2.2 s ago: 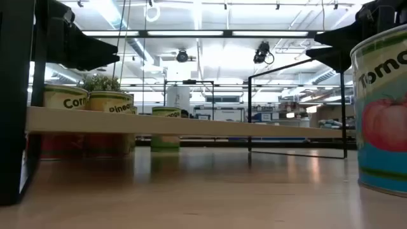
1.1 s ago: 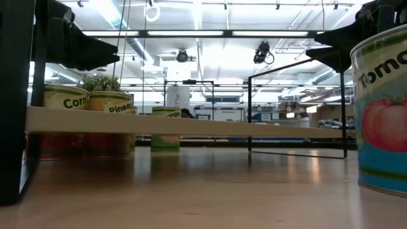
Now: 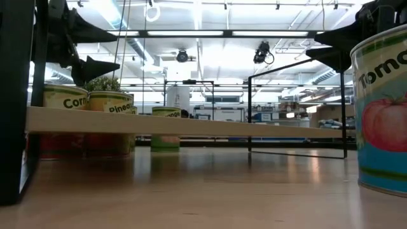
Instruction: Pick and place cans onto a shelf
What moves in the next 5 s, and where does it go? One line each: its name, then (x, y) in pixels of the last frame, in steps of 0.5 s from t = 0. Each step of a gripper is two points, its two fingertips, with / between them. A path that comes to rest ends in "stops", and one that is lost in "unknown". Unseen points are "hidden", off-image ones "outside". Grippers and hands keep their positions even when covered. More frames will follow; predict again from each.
green oranges can: (166, 129) (166, 129) (166, 129) (166, 129) (166, 129) (166, 129) (166, 129) (176, 118) (206, 96) (241, 90) (269, 92)
robot's left gripper: (120, 68)/(118, 41) (119, 76)/(118, 52) (134, 83)/(140, 69) (158, 92)/(164, 82) (158, 103)/(163, 102) (152, 114)/(157, 115) (157, 129)/(163, 129) (165, 123)/(172, 122) (199, 91)/(208, 84) (233, 98)/(249, 89) (256, 103)/(277, 92)

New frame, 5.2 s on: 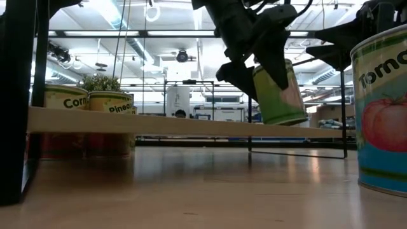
green oranges can: (280, 93) (277, 95) (274, 96) (273, 96) (276, 96) (286, 96) stops
robot's left gripper: (260, 102)/(284, 88) (260, 98)/(288, 84) (261, 64)/(285, 59) (227, 68)/(245, 72) (229, 84)/(248, 83) (234, 80)/(254, 76) (190, 91)/(203, 94) (147, 95)/(163, 96) (123, 114)/(142, 113) (116, 115)/(134, 114) (108, 116)/(124, 115)

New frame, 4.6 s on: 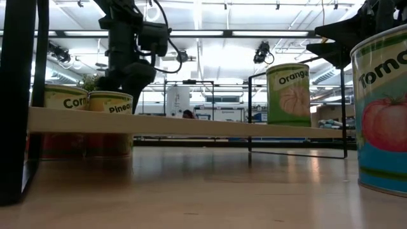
green pears can: (118, 129) hidden (132, 109) (178, 94) (221, 96) (244, 97) (248, 99) stops
robot's left gripper: (114, 115)/(132, 114) (104, 119)/(119, 119) (126, 110)/(140, 107) (166, 98)/(184, 86) (207, 97)/(228, 86) (230, 100)/(249, 89) (235, 101)/(255, 89) (236, 101)/(254, 89) (236, 101)/(253, 91) (238, 99)/(253, 92) (236, 95)/(252, 88)

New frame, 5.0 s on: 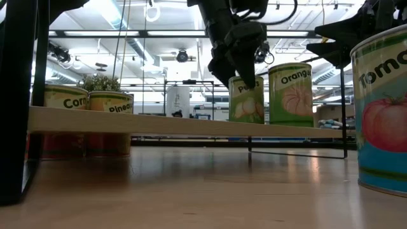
red-orange pineapple can: (109, 125) (109, 125) (109, 125) (109, 125) (109, 125) (108, 125) (114, 119) (121, 112) (162, 87) (204, 78) (215, 83)
robot's left gripper: (236, 95)/(252, 88) (242, 75)/(257, 64) (214, 71)/(224, 63) (160, 93)/(160, 91) (140, 97)/(143, 91) (126, 112)/(126, 108) (115, 115)/(112, 112) (112, 112)/(110, 110) (157, 79)/(166, 69) (198, 75)/(212, 57) (204, 79)/(219, 60)

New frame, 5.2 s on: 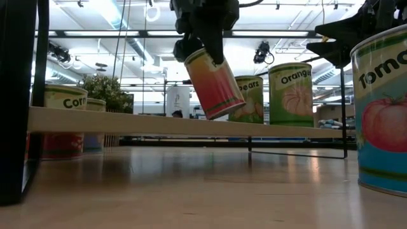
red-orange pineapple can: (215, 83) (212, 88) (211, 92) (211, 92) (211, 92) (232, 90) (249, 89) (256, 89) (260, 89) stops
robot's left gripper: (205, 80)/(218, 63) (202, 81)/(216, 65) (199, 77)/(210, 59) (195, 69)/(206, 53) (173, 85)/(188, 84) (192, 94)/(210, 82) (205, 88)/(225, 73) (207, 86)/(226, 66) (179, 81)/(195, 66) (131, 91)/(140, 90) (90, 82)/(107, 74)

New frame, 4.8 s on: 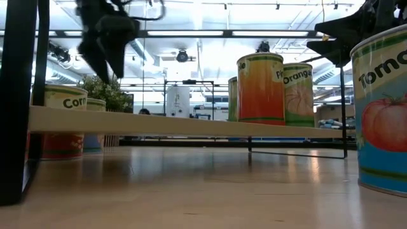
blue peaches can: (87, 125) (87, 125) (87, 125) (87, 125) (89, 126) (102, 112) (126, 94) (159, 92) (192, 90) (200, 91) (202, 92)
robot's left gripper: (108, 83)/(122, 78) (73, 90)/(97, 81) (80, 95)/(105, 85) (81, 115)/(104, 107) (85, 119)/(105, 112) (86, 127)/(99, 122) (132, 92)/(137, 82) (176, 87)/(179, 74) (198, 98)/(201, 87) stops

